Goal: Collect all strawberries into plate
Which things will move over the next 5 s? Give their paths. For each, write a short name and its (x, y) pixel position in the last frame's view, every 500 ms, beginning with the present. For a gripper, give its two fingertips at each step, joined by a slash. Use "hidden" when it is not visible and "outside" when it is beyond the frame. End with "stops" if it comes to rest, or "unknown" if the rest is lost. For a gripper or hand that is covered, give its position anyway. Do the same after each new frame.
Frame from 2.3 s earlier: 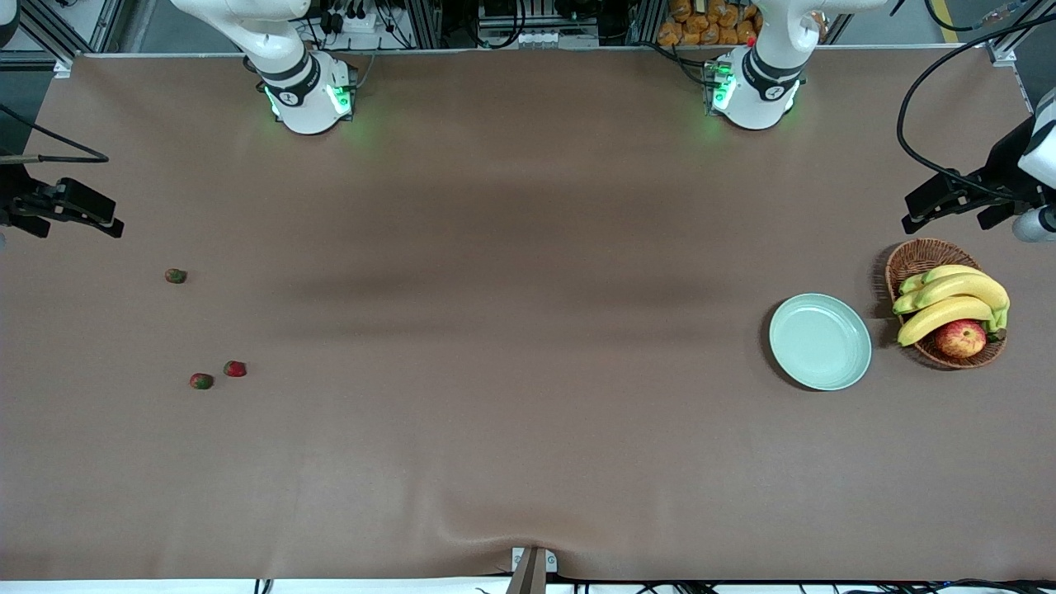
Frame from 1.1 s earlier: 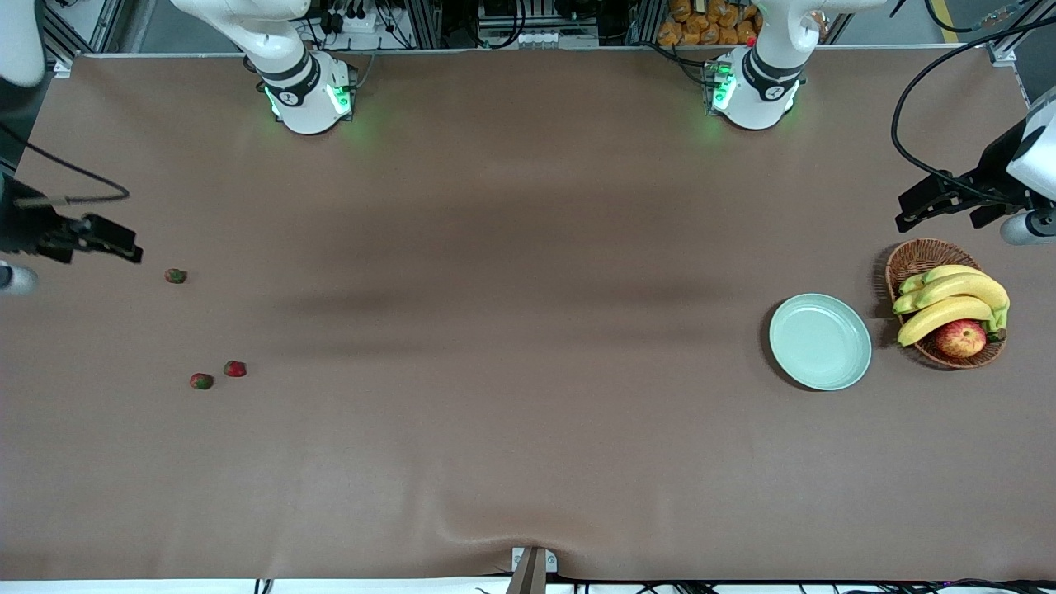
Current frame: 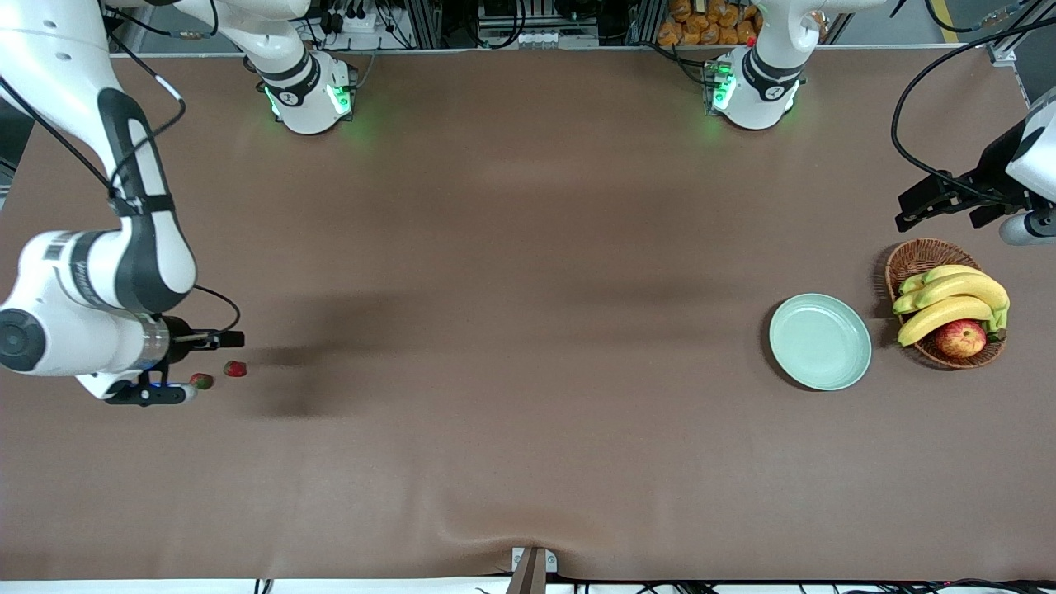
red strawberry: (236, 368) (236, 368) (236, 368) (236, 368) (236, 368) (236, 368) hidden hidden hidden hidden (481, 352)
robot's right gripper: (193, 340)/(240, 339) (213, 352)/(256, 349) (211, 365)/(255, 361) (212, 368)/(255, 365) (208, 369)/(251, 365) (211, 370)/(250, 367) (226, 370)/(242, 369) (221, 378)/(236, 375) (250, 380)/(267, 372) (382, 361)/(396, 349) (484, 358)/(497, 346)

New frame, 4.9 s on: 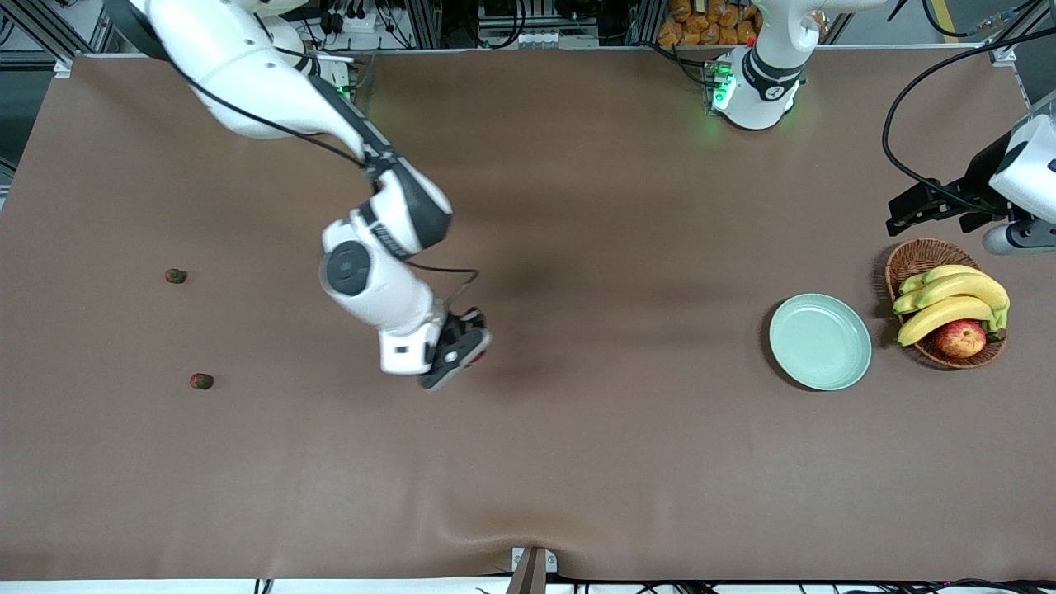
red strawberry: (474, 355) (518, 337) (563, 319) (566, 317) (569, 317) (569, 317) (569, 317) (569, 317) hidden hidden hidden
robot's left gripper: (892, 231)/(959, 226) (885, 234)/(952, 231) (883, 236)/(949, 232) (864, 242)/(929, 240) (769, 262)/(831, 265) (687, 283)/(744, 286) (613, 305)/(664, 310) (573, 311)/(621, 317) (542, 311)/(586, 317) (549, 313)/(590, 318) (553, 313)/(591, 318)
robot's right gripper: (468, 361)/(480, 350) (543, 333)/(555, 323) (559, 326)/(575, 313) (500, 366)/(539, 341) (363, 388)/(407, 363) (205, 409)/(250, 389) (167, 406)/(214, 388) (165, 408)/(212, 391) (168, 409)/(214, 393) (171, 397)/(214, 382) (177, 387)/(220, 373)

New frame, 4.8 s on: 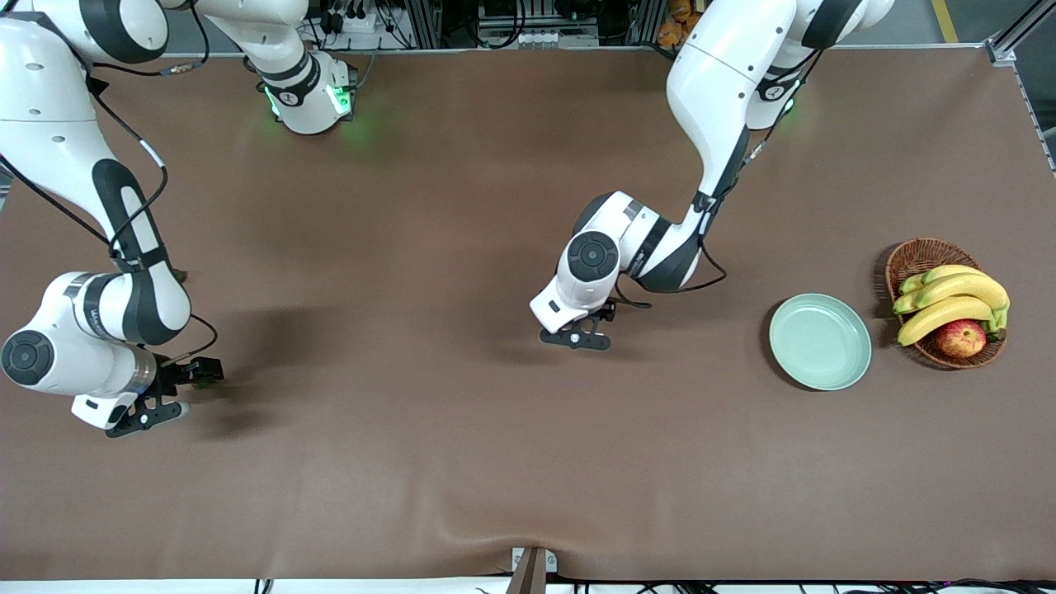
strawberry with green top: (201, 381) (201, 381) (201, 381) (201, 381) (199, 384) (197, 392) hidden hidden (538, 335) (563, 338) (592, 341)
robot's left gripper: (552, 312)/(592, 318) (549, 313)/(586, 318) (553, 315)/(582, 319) (558, 316)/(576, 319) (557, 319)/(575, 322) (627, 346)/(647, 347) (755, 366)/(776, 367) (819, 332)/(839, 334) (819, 333)/(837, 335) (808, 336)/(844, 339) (801, 345)/(845, 351)
robot's right gripper: (175, 389)/(218, 374) (178, 387)/(220, 372) (180, 385)/(222, 370) (184, 386)/(224, 371) (195, 382)/(210, 377) (188, 397)/(205, 390) (283, 394)/(299, 384) (432, 348)/(447, 338) (525, 341)/(538, 331) (572, 327)/(583, 316) (569, 335)/(598, 310)

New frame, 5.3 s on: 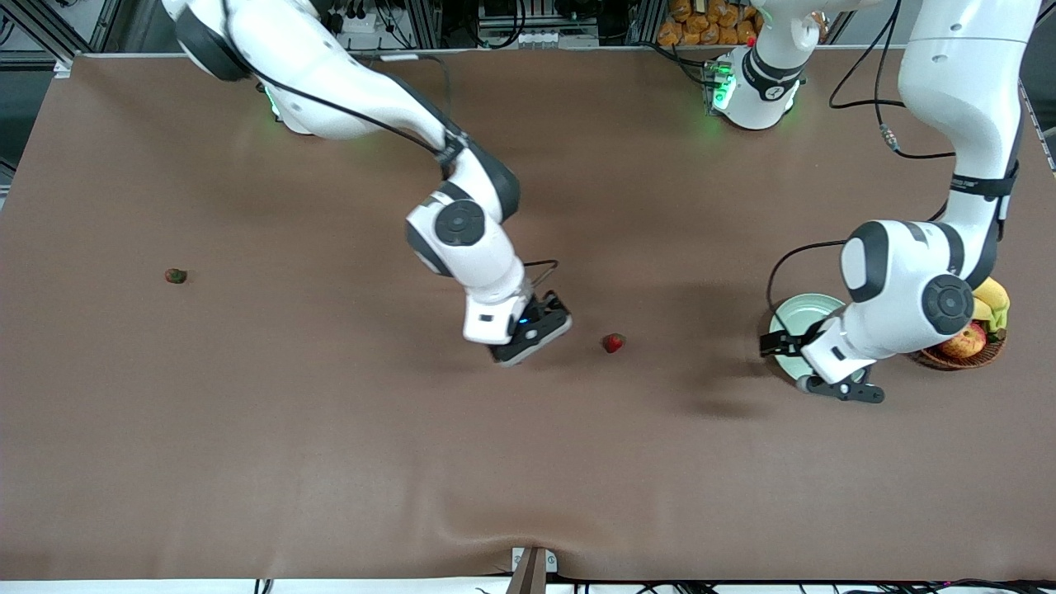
strawberry with green top: (175, 276) (175, 276) hidden hidden (175, 276) (175, 276) (175, 276) (174, 276) (173, 276) (172, 276) (183, 296)
robot's left gripper: (764, 354)/(809, 361) (692, 350)/(738, 357) (642, 345)/(688, 354) (604, 337)/(646, 347) (609, 345)/(643, 354) (607, 343)/(635, 351) (609, 343)/(633, 350) (618, 347)/(632, 350) (680, 366)/(696, 369) (769, 365)/(786, 369) (814, 340)/(830, 343)
robot's right gripper: (516, 359)/(556, 333) (378, 329)/(431, 311) (264, 298)/(320, 290) (181, 288)/(235, 283) (141, 276)/(191, 271) (120, 275)/(166, 267) (128, 284)/(170, 275) (141, 280)/(181, 271) (146, 278)/(185, 269) (161, 275)/(182, 270) (161, 284)/(176, 280)

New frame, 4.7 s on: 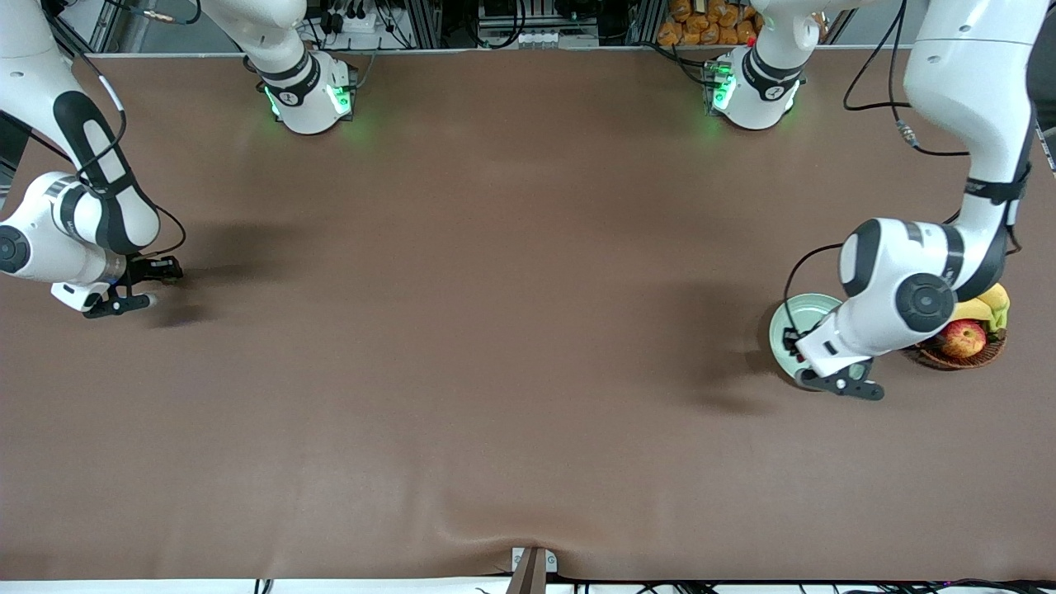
strawberry with green top: (172, 276) (191, 310) (210, 345) (330, 354) (450, 363) (556, 348) (589, 343) (587, 343) (586, 343) hidden hidden
robot's left gripper: (794, 352)/(810, 356) (817, 339)/(834, 343) (803, 340)/(847, 352) (799, 358)/(846, 373) (791, 367)/(840, 383) (774, 367)/(822, 383) (725, 360)/(772, 374) (668, 345)/(715, 357) (624, 336)/(670, 348) (573, 329)/(616, 339) (576, 332)/(609, 340)
robot's right gripper: (163, 275)/(178, 272) (156, 300)/(173, 295) (201, 348)/(218, 337) (323, 374)/(337, 359) (448, 379)/(461, 365) (560, 350)/(571, 336) (588, 345)/(599, 333) (566, 376)/(596, 344) (459, 400)/(500, 371) (320, 359)/(370, 336) (161, 297)/(216, 284)

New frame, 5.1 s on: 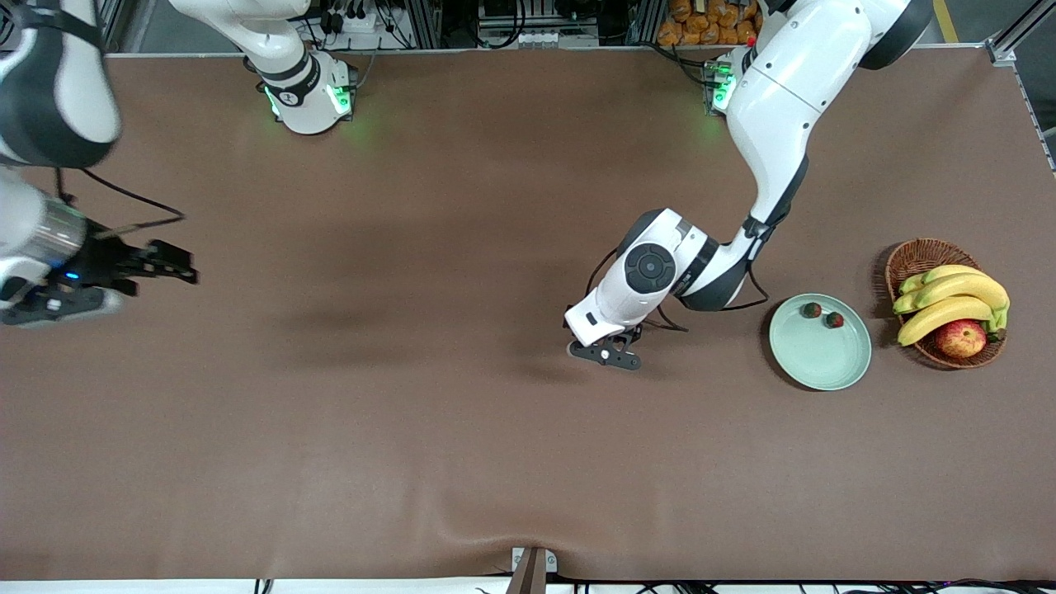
strawberry with green top: hidden hidden hidden hidden hidden hidden (798, 341) (805, 327) (801, 315) stops
robot's left gripper: (574, 332)/(607, 340) (571, 336)/(598, 344) (575, 338)/(596, 344) (580, 345)/(595, 349) (643, 360)/(659, 363) (752, 355)/(768, 359) (793, 339)/(808, 342) (803, 335)/(836, 342) (801, 349)/(847, 361) (812, 368)/(862, 383) (806, 376)/(858, 392)
robot's right gripper: (142, 290)/(197, 279) (73, 226)/(129, 223) (61, 202)/(123, 201) (60, 202)/(126, 200) (51, 202)/(118, 200) (53, 205)/(120, 203) (53, 209)/(120, 207) (53, 212)/(120, 209) (51, 214)/(117, 211) (48, 210)/(113, 212) (47, 206)/(111, 208)

